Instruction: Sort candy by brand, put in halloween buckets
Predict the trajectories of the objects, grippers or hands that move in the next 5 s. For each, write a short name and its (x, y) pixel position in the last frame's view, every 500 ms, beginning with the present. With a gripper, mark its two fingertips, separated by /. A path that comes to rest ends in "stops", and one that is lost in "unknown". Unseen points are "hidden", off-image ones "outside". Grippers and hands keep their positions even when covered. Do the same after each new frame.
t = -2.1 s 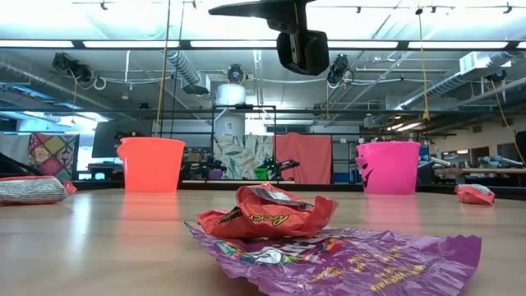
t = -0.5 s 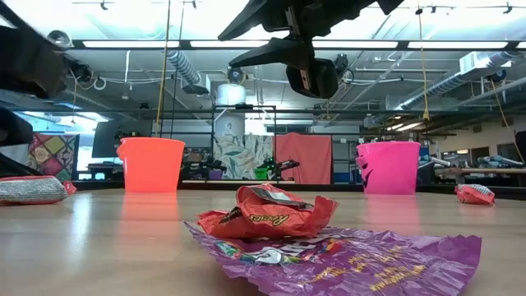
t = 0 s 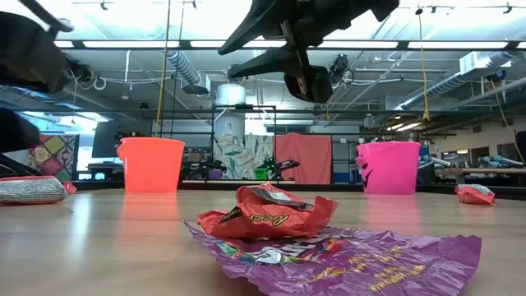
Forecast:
red Skittles packet: hidden (35, 187) (112, 132) (190, 67) (201, 44) (231, 89) (309, 120) (353, 127) (381, 132) hidden hidden
robot's left gripper: outside (51, 170)/(51, 170) (135, 91)/(135, 91) (180, 49)/(180, 49) (192, 32)/(192, 31) (181, 57)/(184, 45) (149, 78)/(151, 67) (154, 84)/(156, 75) (154, 81)/(157, 71) (153, 96)/(156, 86) (155, 102)/(161, 89)
robot's right gripper: (224, 51)/(234, 73) (232, 69)/(242, 87) (210, 39)/(217, 57) (210, 37)/(216, 56) (208, 29)/(209, 32) (234, 77)/(234, 77) (312, 113)/(312, 113) (365, 124)/(365, 124) (376, 129)/(378, 128) (370, 129)/(376, 127) (321, 111)/(325, 113)

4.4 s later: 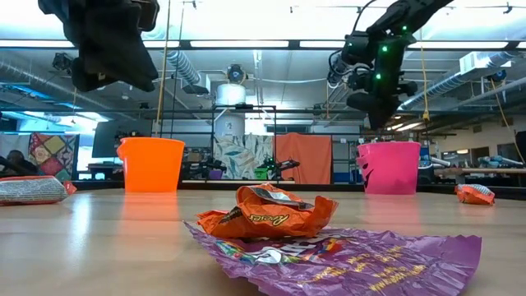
purple Skittles packet: (339, 260) (339, 260) (339, 260) (339, 260) (339, 260) (339, 260) (339, 260) (339, 260) (339, 260) (339, 260) (325, 262)
robot's left gripper: (152, 90)/(156, 80) (157, 98)/(161, 84) (194, 90)/(201, 78) (215, 56)/(220, 44) (189, 3)/outside (197, 21)/(198, 11) (187, 18)/(187, 3) (146, 36)/(144, 17) (79, 86)/(75, 67) (34, 174)/(28, 152) (130, 237)/(131, 220)
robot's right gripper: (373, 130)/(380, 127) (330, 117)/(334, 118) (299, 116)/(299, 121) (292, 108)/(292, 110) (296, 80)/(296, 84) (324, 45)/(324, 51) outside (441, 99)/(440, 116) (475, 160)/(480, 189) (437, 162)/(447, 203) (432, 235)/(448, 286)

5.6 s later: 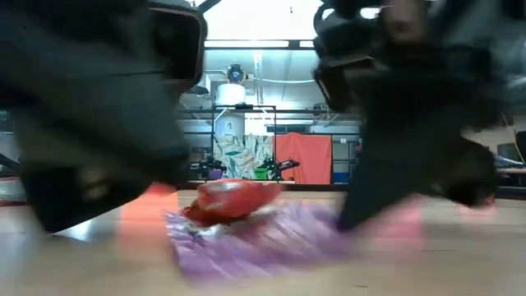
purple Skittles packet: (256, 239) (316, 177) (376, 114) (391, 98) (379, 119) hidden hidden hidden hidden hidden hidden
orange Reese's cup packet: (233, 201) (223, 201) (214, 201) stops
small orange candy packet: hidden hidden (268, 189) (268, 189) (268, 189) (268, 189) (268, 189) (268, 189) (267, 189) (257, 176) (232, 142)
robot's left gripper: (214, 165)/(216, 149) outside (248, 26)/(251, 18) (240, 81)/(243, 77) (243, 100)/(245, 97) (241, 109)/(243, 107) (241, 123)/(247, 118) (257, 156)/(266, 150) (257, 182)/(271, 178) (257, 193)/(264, 191) (235, 151)/(235, 151)
robot's right gripper: (347, 213)/(348, 214) (386, 69)/(386, 69) (415, 68)/(415, 68) (406, 81)/(406, 81) (392, 114)/(392, 114) (385, 130)/(390, 130) (357, 96)/(366, 101) (339, 80)/(348, 87) (339, 79)/(348, 86) (339, 79)/(348, 86) (342, 86)/(350, 95)

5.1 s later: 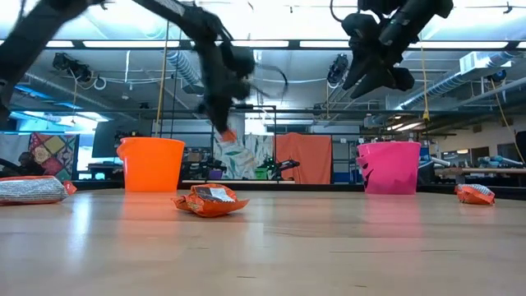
small orange candy packet: (475, 195) (475, 195) (475, 195) (475, 195) (473, 195) (467, 195) (466, 194) (467, 195) (439, 182) (365, 130) (312, 74)
robot's left gripper: (223, 135)/(223, 135) (180, 106)/(180, 106) (153, 143)/(155, 143) (152, 134)/(160, 136) (168, 114)/(175, 113) (212, 96)/(218, 90) (229, 90)/(234, 83) (236, 105)/(241, 99) (235, 106)/(241, 99) (263, 81)/(266, 74) (273, 66)/(280, 59)
robot's right gripper: (344, 88)/(352, 97) (356, 104)/(364, 112) (393, 116)/(401, 123) (444, 146)/(458, 150) (476, 182)/(493, 182) (469, 192)/(474, 193) (439, 168)/(439, 168) (447, 175)/(454, 176) (464, 202)/(467, 201) (343, 113)/(344, 115) (304, 60)/(304, 63)

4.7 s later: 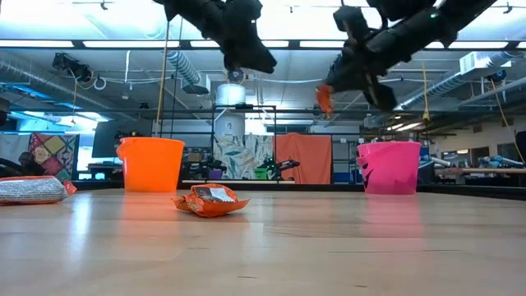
small orange candy packet: (325, 99) (303, 57) (304, 37) (302, 38) (260, 68) (182, 108) hidden hidden hidden hidden hidden
robot's left gripper: (272, 71)/(275, 64) (279, 54)/(288, 46) (300, 34)/(310, 32) (301, 38)/(307, 37) (264, 69)/(266, 70) (172, 112)/(174, 113) (153, 130)/(162, 133) (178, 130)/(189, 130) (208, 123)/(220, 119) (227, 113)/(241, 105) (246, 98)/(257, 87)
robot's right gripper: (320, 90)/(321, 93) (302, 48)/(302, 50) (302, 26)/(302, 29) (302, 27)/(302, 33) (317, 89)/(324, 100) (345, 123)/(355, 132) (348, 118)/(357, 129) (446, 129)/(444, 142) outside outside outside

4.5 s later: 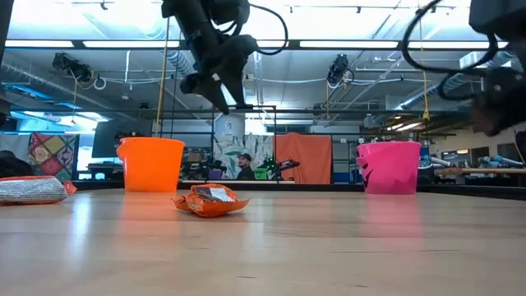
orange Reese's packet: hidden hidden hidden (348, 117) (331, 104) (314, 92) (272, 103) (214, 117) (169, 120) (151, 135) (143, 144)
robot's left gripper: (227, 113)/(241, 105) (246, 98)/(257, 87) (286, 90)/(294, 68) (295, 84)/(303, 63) (304, 81)/(311, 58) (306, 77)/(307, 75) (280, 101)/(281, 100) (215, 101)/(215, 101) (167, 115)/(168, 114) (149, 130)/(150, 130) (143, 131)/(148, 130)
robot's right gripper: outside outside (426, 152)/(426, 152) (348, 117)/(348, 117) (321, 87)/(321, 87) (317, 83)/(318, 85) (323, 102)/(331, 116) (318, 123)/(326, 138) (276, 119)/(283, 141) (250, 113)/(260, 134) (233, 91)/(241, 110)

